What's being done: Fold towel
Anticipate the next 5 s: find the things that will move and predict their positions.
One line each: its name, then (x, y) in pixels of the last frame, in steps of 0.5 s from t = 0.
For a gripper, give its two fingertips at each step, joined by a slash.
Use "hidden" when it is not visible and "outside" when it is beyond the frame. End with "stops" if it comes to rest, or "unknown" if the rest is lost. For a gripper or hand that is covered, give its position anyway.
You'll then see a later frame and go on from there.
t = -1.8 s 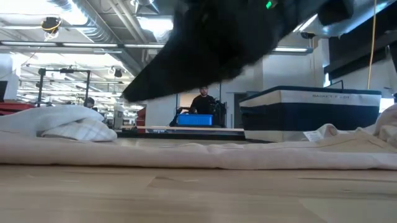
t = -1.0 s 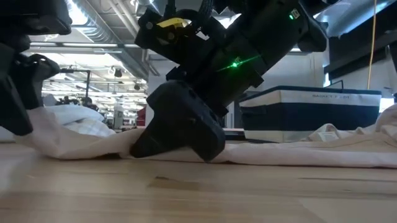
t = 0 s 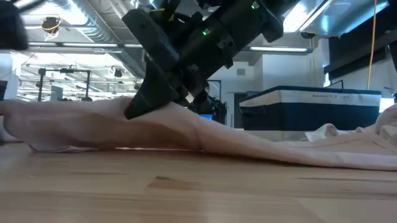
pink towel: (189, 135) (211, 133) (210, 132) (202, 132) (190, 144) (196, 152) (197, 153) (198, 155) stops
robot's left gripper: (1, 146)/outside (61, 132)/(64, 133) (70, 115)/(72, 119) (88, 84)/(88, 85) (66, 92)/(60, 91) (2, 135)/outside (28, 80)/(11, 70) outside (1, 98)/outside outside outside
robot's right gripper: (130, 114)/(130, 114) (123, 105)/(124, 105) (120, 104)/(120, 104) (117, 110)/(117, 110) (115, 138)/(115, 138) (102, 145)/(112, 151) (220, 103)/(211, 114) (247, 170)/(235, 165) (203, 153)/(204, 153) (191, 159)/(198, 157) (190, 159)/(197, 157)

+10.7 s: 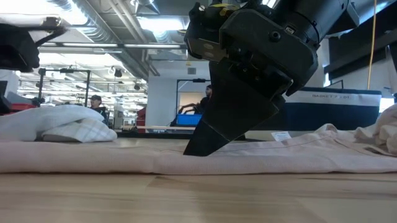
pink towel: (198, 156) (200, 156) (201, 155) (202, 155) (202, 155) (202, 154) (202, 154) (202, 154) (200, 153) (195, 149) (168, 136)
robot's left gripper: outside outside (6, 137)/(5, 137) (11, 92)/(1, 86) (39, 144)/(31, 144) (61, 116)/(56, 112) (72, 108)/(62, 105) (74, 114)/(65, 112) (73, 121)/(64, 120) (88, 117)/(77, 113) (102, 161)/(95, 164)
robot's right gripper: (191, 159)/(197, 156) (190, 158)/(197, 156) (188, 155)/(196, 151) (201, 123)/(206, 126) (203, 152)/(206, 148) (295, 68)/(294, 84) (371, 133)/outside (339, 158)/(368, 186) (319, 168)/(331, 180) (313, 138)/(314, 139) (246, 65)/(246, 66)

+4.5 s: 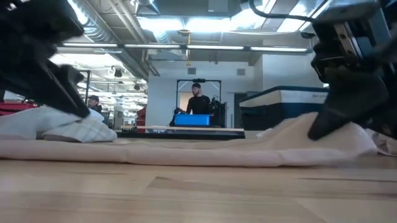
pink towel: (195, 149) (168, 136) (135, 126) (118, 124) (104, 127) (99, 130) (95, 134) (86, 139) (76, 144) (78, 147) (124, 143)
robot's left gripper: (88, 117)/(77, 113) (102, 161)/(95, 164) (108, 148)/(98, 150) outside (14, 154)/outside (15, 154)/outside (18, 153)/outside outside (35, 68)/(18, 51) (23, 151)/(15, 152) (50, 106)/(39, 101)
robot's right gripper: (313, 138)/(314, 139) (246, 65)/(246, 66) (161, 41)/(162, 42) (146, 42)/(147, 43) (84, 53)/(85, 55) (78, 71)/(80, 75) (75, 78)/(80, 85) (49, 56)/(67, 84) (46, 80)/(69, 107) (97, 154)/(115, 156) (207, 115)/(208, 121)

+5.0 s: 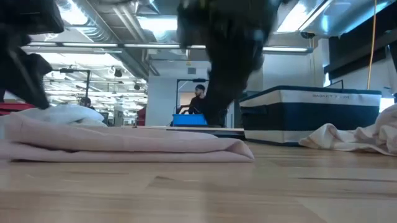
pink towel: (124, 143) (149, 143) (175, 143) (180, 142) (175, 141) (170, 139) (172, 138) (171, 138) (170, 137) (161, 135) (159, 135)
robot's left gripper: (50, 106)/(39, 101) (58, 103)/(52, 97) (51, 102)/(43, 95) (85, 99)/(80, 99) (95, 101)/(93, 102) (91, 101)/(89, 101) (125, 93)/(123, 90) (173, 112)/(173, 111) (165, 141)/(166, 143) (155, 135)/(157, 139) (105, 93)/(108, 91)
robot's right gripper: (207, 115)/(208, 121) (110, 101)/(134, 117) (198, 148)/(189, 137) (187, 92)/(193, 97) (194, 153)/(203, 150) (181, 146)/(182, 141) (195, 109)/(195, 111) (223, 63)/(225, 70) (235, 58)/(236, 66) (233, 59)/(235, 67) (226, 61)/(229, 70)

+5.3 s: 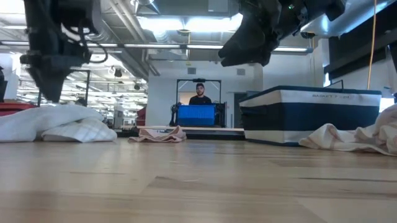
white towel: (53, 125) (57, 126) (61, 125) (61, 110) (67, 103) (73, 99) (101, 103) (93, 116) (108, 127) (153, 133) (198, 139)
robot's left gripper: (50, 101)/(55, 103) (59, 117)/(63, 117) (62, 110)/(62, 110) (32, 67)/(32, 67) (85, 18)/(84, 17) outside outside (63, 52)/(63, 51) outside outside outside
robot's right gripper: (219, 54)/(222, 63) (220, 56)/(222, 65) (223, 53)/(222, 63) (218, 27)/(217, 42) outside (145, 25)/(150, 43) (130, 53)/(139, 65) (138, 3)/(146, 20) (141, 89)/(148, 89) (173, 138)/(173, 137) (291, 152)/(289, 153)

